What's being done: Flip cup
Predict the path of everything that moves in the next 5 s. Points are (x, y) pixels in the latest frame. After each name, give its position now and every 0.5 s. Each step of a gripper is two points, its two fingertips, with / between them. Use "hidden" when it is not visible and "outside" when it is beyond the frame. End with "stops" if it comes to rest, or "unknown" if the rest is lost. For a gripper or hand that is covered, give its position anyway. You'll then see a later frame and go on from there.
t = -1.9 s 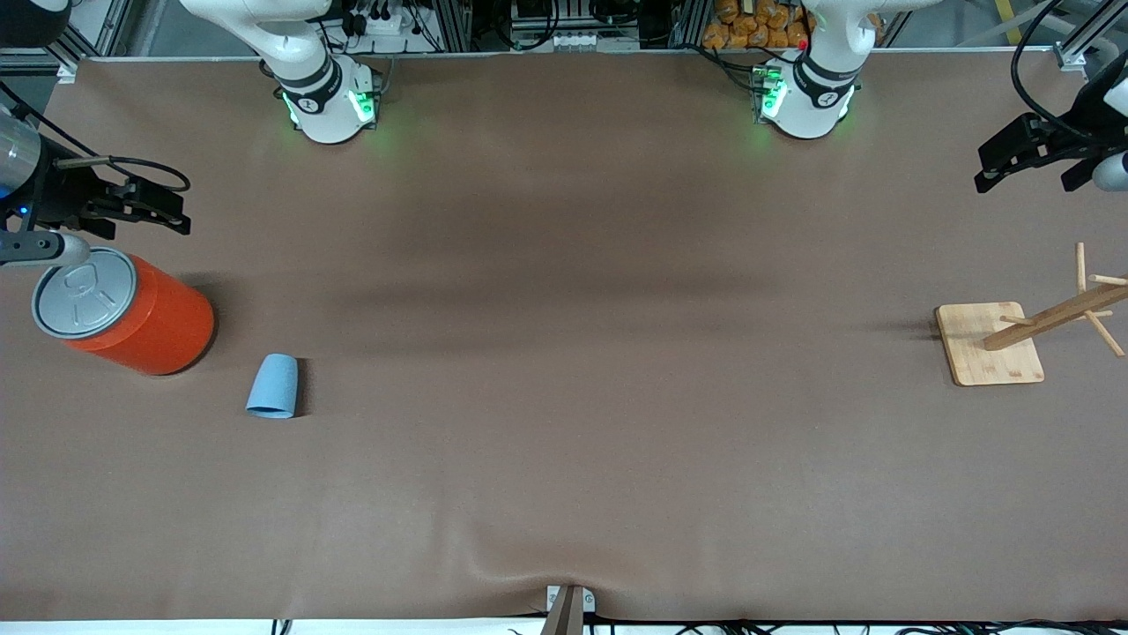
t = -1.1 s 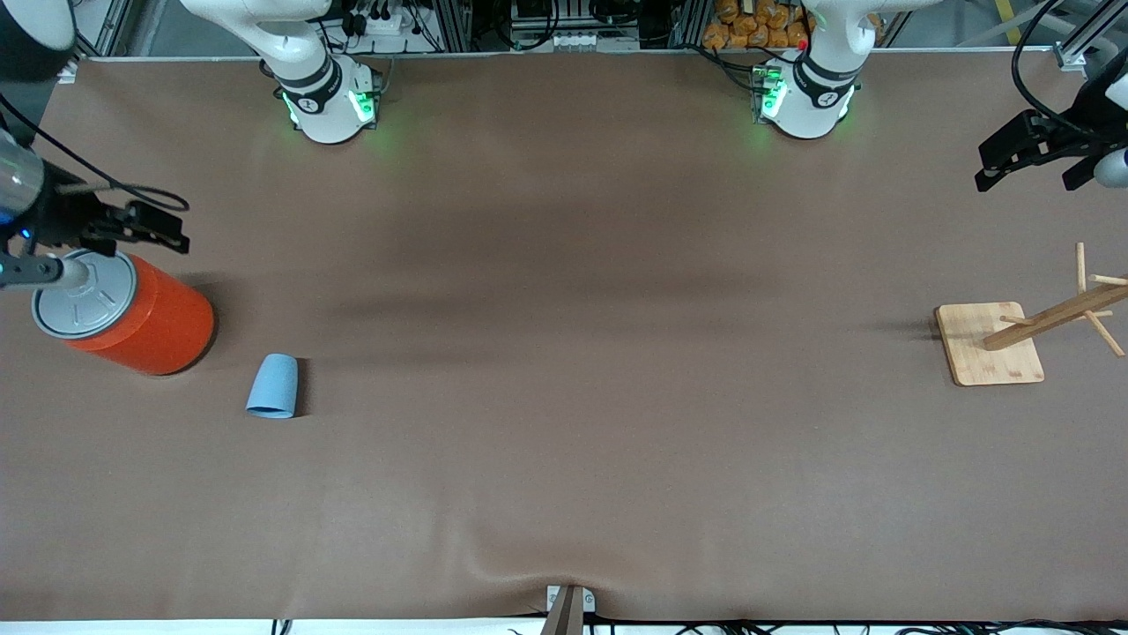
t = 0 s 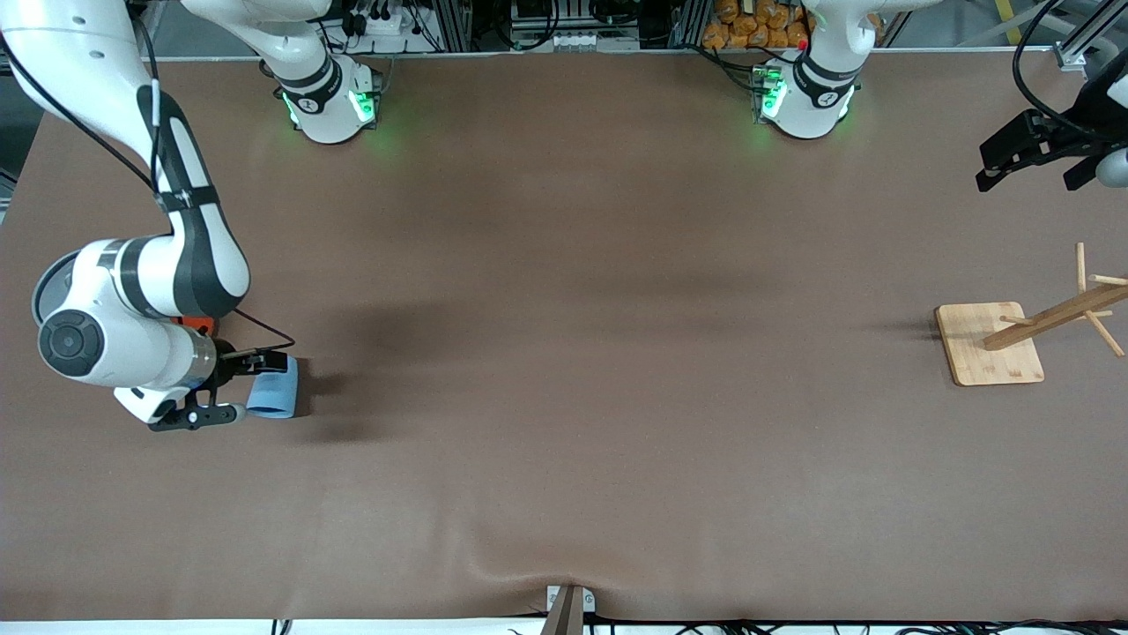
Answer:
light blue cup: (273, 386) (273, 386) (273, 386) (304, 389) (362, 385) (483, 361) (527, 348) (541, 349) stops
robot's left gripper: (982, 186)/(1063, 184) (982, 186)/(1063, 184) (986, 186)/(1066, 184) (988, 186)/(1068, 184) (986, 187)/(1066, 185) (978, 194)/(1057, 192) (963, 197)/(1041, 196) (926, 205)/(997, 208) (821, 219)/(882, 227) (688, 269)/(733, 272) (611, 309)/(646, 308)
robot's right gripper: (231, 373)/(281, 367) (235, 389)/(281, 380) (253, 394)/(295, 388) (264, 394)/(299, 389) (341, 400)/(380, 378) (478, 373)/(497, 337) (528, 362)/(537, 328) (541, 359)/(545, 320) (520, 336)/(543, 295) (365, 370)/(417, 339) (200, 359)/(261, 346)

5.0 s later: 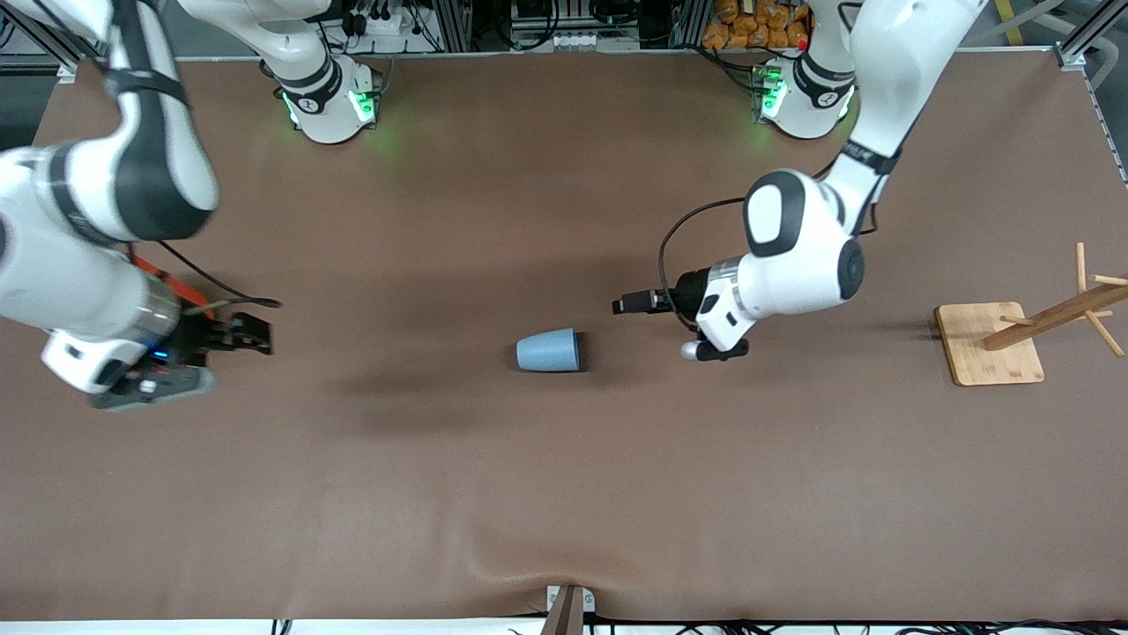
light blue cup: (548, 349) (548, 349) (548, 349) (548, 349) (550, 352) (563, 366) (621, 411) (763, 415) (854, 408) (846, 378) (838, 349)
robot's left gripper: (613, 309)/(649, 307) (585, 329)/(608, 333) (569, 333)/(589, 335) (559, 337)/(579, 340) (548, 348)/(565, 350) (553, 359)/(555, 359) (612, 409)/(615, 409) (748, 439)/(751, 439) (856, 387)/(860, 387) (840, 342)/(845, 342) (824, 337)/(831, 337)
robot's right gripper: (205, 361)/(265, 348) (144, 278)/(204, 278) (85, 230)/(154, 233) stops

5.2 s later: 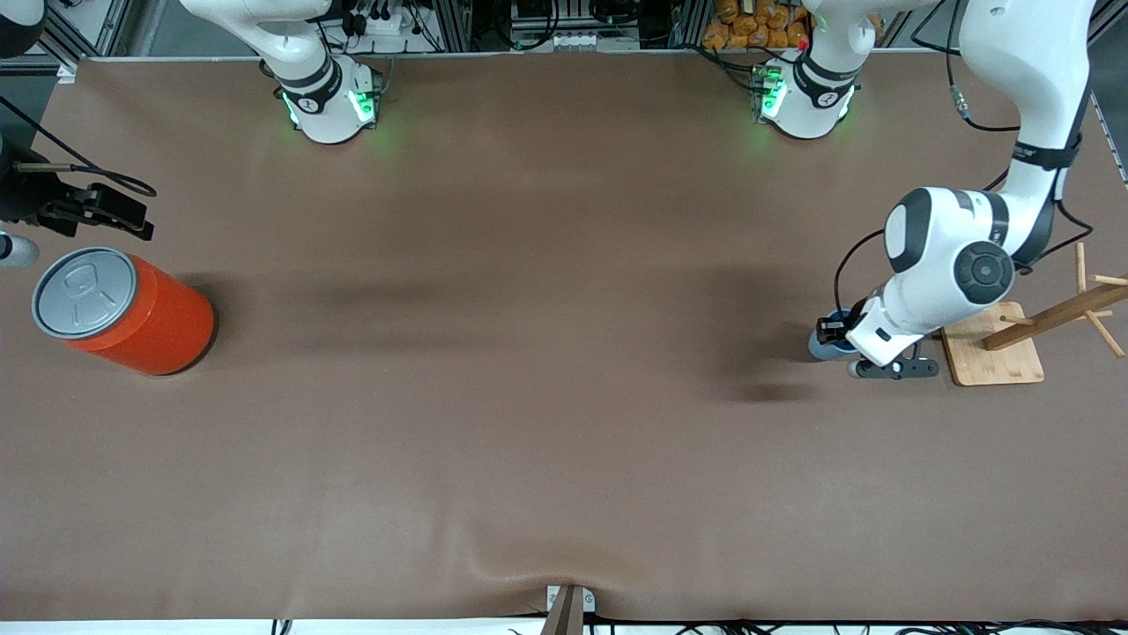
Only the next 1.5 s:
robot's left gripper: (823, 340)/(845, 340) (886, 334)/(946, 331) (975, 276)/(1051, 271) (969, 211)/(1047, 211)

